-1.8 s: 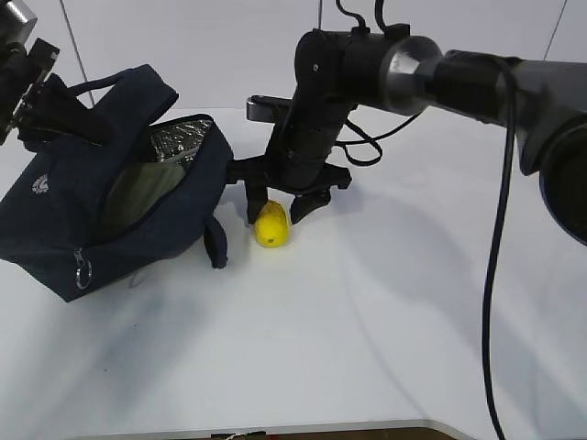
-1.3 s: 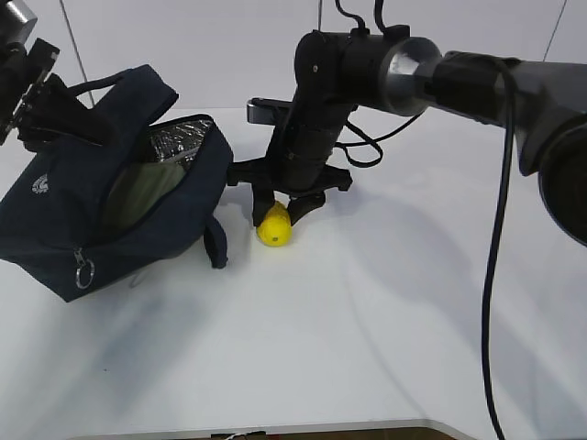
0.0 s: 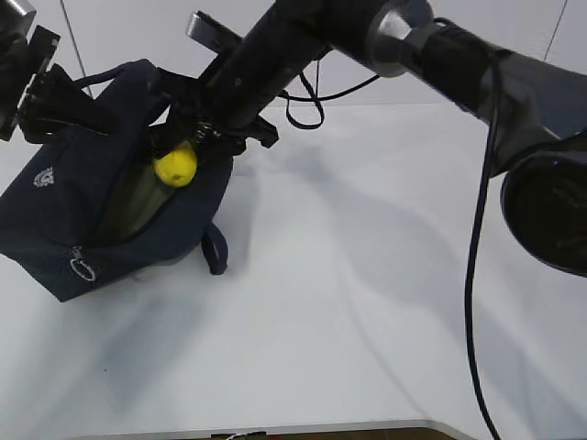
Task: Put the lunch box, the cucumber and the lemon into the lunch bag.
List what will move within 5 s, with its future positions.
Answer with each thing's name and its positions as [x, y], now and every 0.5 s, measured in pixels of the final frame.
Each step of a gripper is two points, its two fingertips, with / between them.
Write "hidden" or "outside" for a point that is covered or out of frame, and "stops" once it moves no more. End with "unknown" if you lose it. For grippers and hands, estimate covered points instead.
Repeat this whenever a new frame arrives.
yellow lemon: [175, 164] [154, 172] [133, 183] [121, 192] stops
robot's left gripper: [116, 130]/[116, 129] [117, 128]/[117, 128] [115, 132]/[115, 132] [114, 134]/[114, 134] [110, 140]/[110, 140] stops
robot's right gripper: [164, 149]/[192, 159] [138, 140]/[177, 156] [141, 133]/[182, 146] [176, 132]/[216, 138] [190, 149]/[230, 152] [201, 145]/[242, 146] [228, 155]/[271, 153] [238, 154]/[280, 151] [222, 148]/[265, 150] [210, 168]/[250, 173] [204, 186]/[240, 192]

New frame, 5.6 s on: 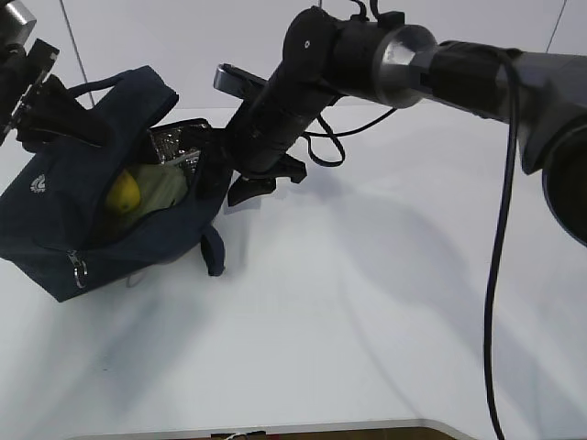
yellow lemon: [120, 192] [120, 192] [119, 193] hidden hidden [203, 192] hidden hidden hidden hidden hidden
navy lunch bag: [112, 191] [111, 191] [110, 191] [131, 197] [162, 200] [237, 173] [273, 178] [283, 173] [279, 176] [274, 178] [272, 179]
green lunch box: [140, 199] [142, 199] [141, 200] [161, 196] [186, 190] [241, 172] [280, 177] [289, 171] hidden hidden hidden
robot's left gripper: [109, 142]/[109, 142] [109, 142]/[109, 142] [108, 143]/[108, 143] [98, 158]/[98, 158] [153, 160]/[153, 160] [211, 108]/[211, 108] [256, 111]/[256, 110] [267, 138]/[267, 138] [261, 136]/[263, 133] [243, 139]/[255, 120] [212, 112]/[225, 94]
robot's right gripper: [201, 192]/[229, 198] [205, 195]/[224, 199] [215, 200]/[216, 200] [237, 205]/[238, 205] [262, 151]/[263, 151] [301, 70]/[302, 70] [337, 108]/[338, 108] [339, 107]/[340, 106] [311, 109]/[318, 107] [290, 117]/[317, 106] [289, 101]/[318, 90]

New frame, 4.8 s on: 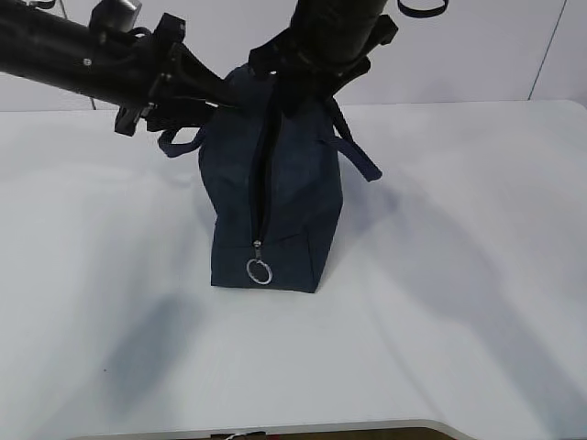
robot's left gripper: [227, 119]/[240, 100] [179, 89]/[194, 75] [105, 95]/[124, 90] [49, 54]/[70, 50] [26, 27]/[48, 22] [10, 6]/[31, 0] stops
robot's right gripper: [287, 110]/[316, 99] [296, 75]/[326, 65] [285, 20]/[318, 11] [319, 13]/[354, 1] [379, 92]/[414, 74] [399, 169]/[429, 153] [379, 186]/[407, 171] [334, 253]/[358, 235] [300, 314]/[319, 294] [282, 301]/[302, 283] [271, 297]/[291, 281]

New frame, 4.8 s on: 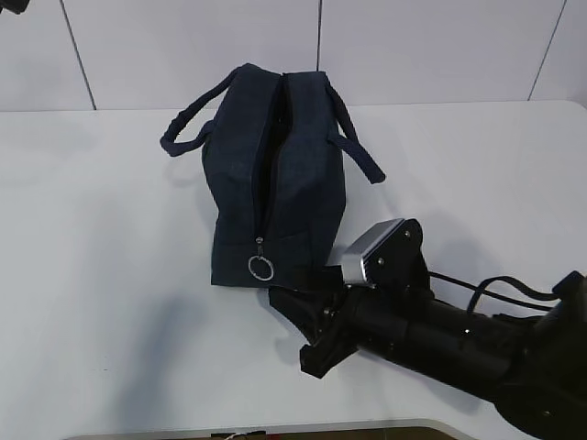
robot's left gripper: [10, 6]/outside [10, 6]/outside [10, 6]/outside [10, 6]/outside [11, 5]/outside [11, 5]/outside [11, 5]/outside [12, 5]/outside [16, 3]/outside [18, 2]/outside [22, 29]/[43, 22]
robot's right gripper: [274, 295]/[294, 278] [268, 300]/[287, 284] [259, 288]/[278, 272] [240, 272]/[259, 257] [238, 275]/[257, 260] [237, 275]/[255, 259] [239, 273]/[253, 261] [242, 274]/[254, 263] [245, 275]/[255, 267] [250, 273]/[250, 273] [249, 271]/[250, 271]

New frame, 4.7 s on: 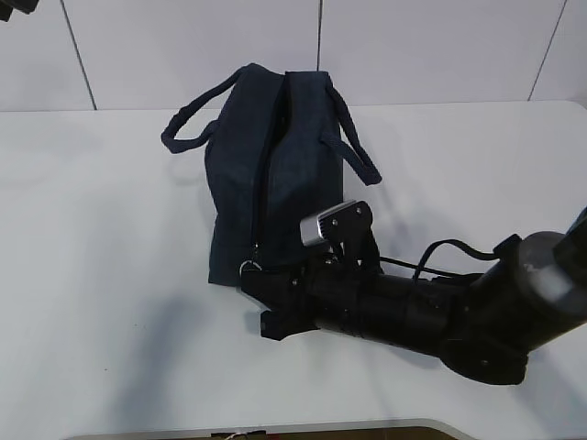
navy lunch bag: [273, 178] [277, 176] [281, 175] [281, 173] [277, 169] [272, 165] [269, 163] [266, 161] [264, 161] stops
robot's left gripper: [19, 8]/[39, 0] [26, 61]/[47, 55] [58, 119]/[79, 117] [89, 145]/[109, 147] [110, 160]/[128, 163] [149, 164]/[166, 166] [193, 167]/[215, 175] [220, 169]/[237, 174] [224, 180]/[224, 180] stops
robot's right gripper: [247, 281]/[248, 281] [252, 270]/[252, 269] [278, 240]/[278, 240] [280, 182]/[280, 182] [268, 117]/[268, 116] [268, 93]/[269, 93] [268, 87]/[268, 87] [267, 82]/[268, 82] [273, 57]/[274, 57] [273, 32]/[273, 32] [284, 20]/[285, 20]

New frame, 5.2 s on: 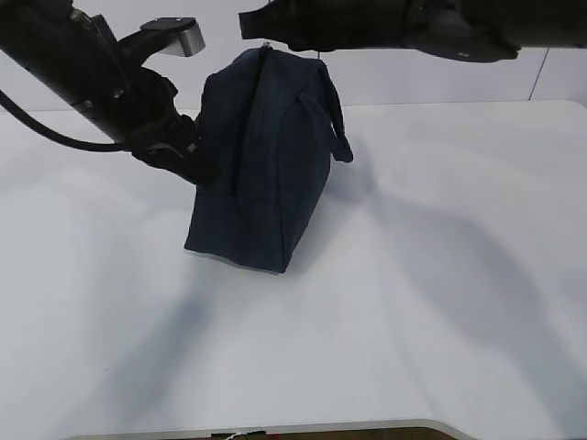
robot's left gripper: [219, 181]/[220, 182] [217, 186]/[218, 186] [209, 181]/[209, 181] [208, 184]/[209, 185] [205, 187]/[212, 191] [168, 133]/[191, 130] [186, 78]/[209, 74] [209, 83]/[230, 79] [222, 76]/[242, 70] [226, 85]/[248, 76] [243, 97]/[248, 95]
robot's right gripper: [281, 16]/[282, 16] [294, 18]/[294, 18] [298, 26]/[299, 26] [321, 33]/[321, 33] [306, 28]/[306, 28] [299, 25]/[300, 25] stops

